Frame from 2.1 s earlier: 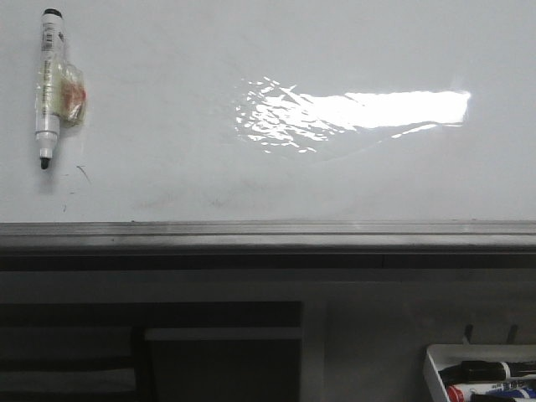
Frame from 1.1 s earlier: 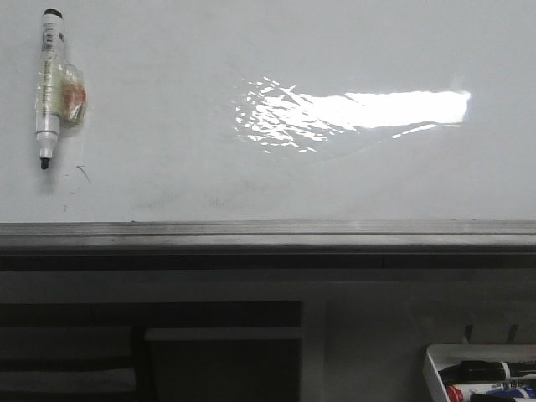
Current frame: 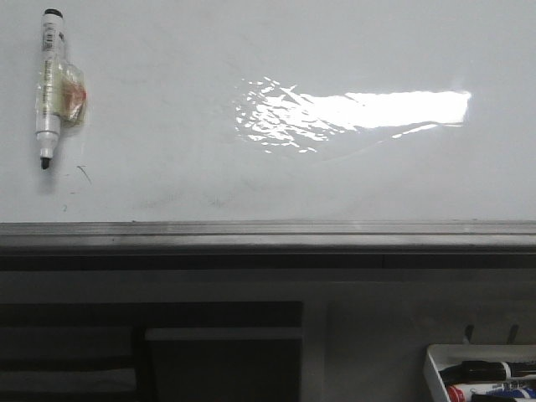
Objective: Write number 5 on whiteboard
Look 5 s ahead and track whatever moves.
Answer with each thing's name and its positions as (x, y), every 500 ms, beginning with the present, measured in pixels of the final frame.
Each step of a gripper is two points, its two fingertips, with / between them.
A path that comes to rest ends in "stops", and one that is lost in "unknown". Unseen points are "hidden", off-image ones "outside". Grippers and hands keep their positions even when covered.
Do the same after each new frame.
white marker with taped red magnet: (53, 89) (53, 89) (53, 89) (53, 89) (53, 89) (53, 89) (53, 89) (60, 89) (85, 88) (118, 85) (154, 70)
left gripper: outside outside outside outside outside outside (58, 122)/(21, 101) (86, 114)/(58, 95) (94, 114)/(75, 91) (116, 120)/(95, 88) (157, 106)/(135, 64)
right gripper: outside outside outside outside outside outside outside outside outside (525, 129)/(534, 157) (265, 82)/(338, 95)

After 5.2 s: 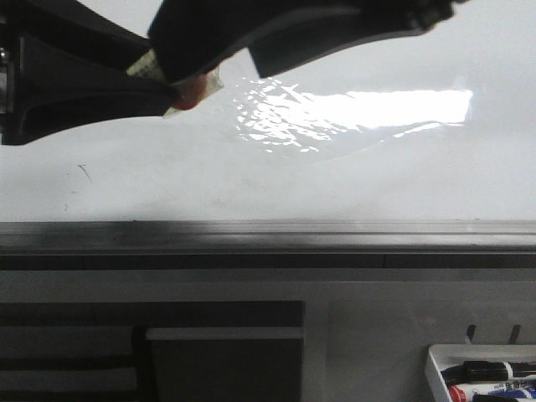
white marker with taped red magnet: (168, 64) (176, 95) (174, 93) (204, 46) (224, 6) (206, 5) (200, 28) (193, 51) (204, 35) (212, 23) (228, 22)
left gripper: (173, 100)/(151, 54) (174, 137)/(148, 86) (174, 137)/(156, 88) (89, 71)/(69, 41) (18, 20)/(0, 4) (10, 28)/(0, 4) (10, 28)/(0, 4) (10, 28)/(0, 4) (10, 28)/(0, 4) (10, 28)/(0, 4) (13, 32)/(1, 4)
right gripper: (161, 63)/(259, 70) (144, 75)/(226, 80) (174, 79)/(216, 85) outside outside outside outside (184, 32)/(219, 42) (202, 15)/(233, 22) (212, 5)/(241, 11) (229, 6)/(258, 11)

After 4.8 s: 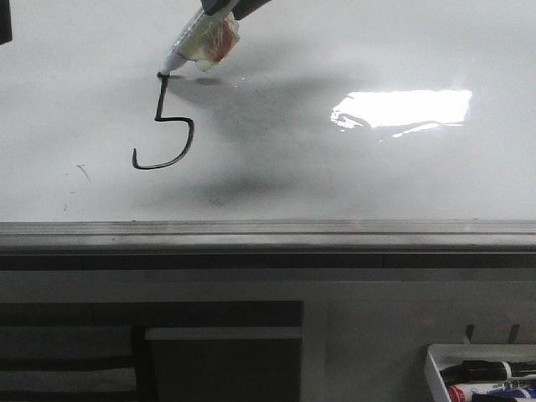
white marker with taped red magnet: (209, 28) (258, 14) (210, 51) (192, 70) (186, 82) (182, 85) (170, 70) (55, 92) (81, 104) (94, 108) (94, 108)
left gripper: (10, 28)/(0, 4) (18, 36)/(3, 4) (131, 109)/(98, 49) (169, 138)/(131, 79) (182, 153)/(142, 103) (186, 157)/(144, 112) (184, 142)/(141, 109) (81, 144)/(48, 63) (113, 142)/(91, 63) (120, 128)/(88, 49) outside
right gripper: (208, 9)/(237, 16) (261, 2)/(289, 3) (208, 22)/(246, 31) (187, 36)/(230, 48) (182, 46)/(226, 58) (177, 49)/(222, 61) (148, 2)/(250, 18) outside outside outside outside

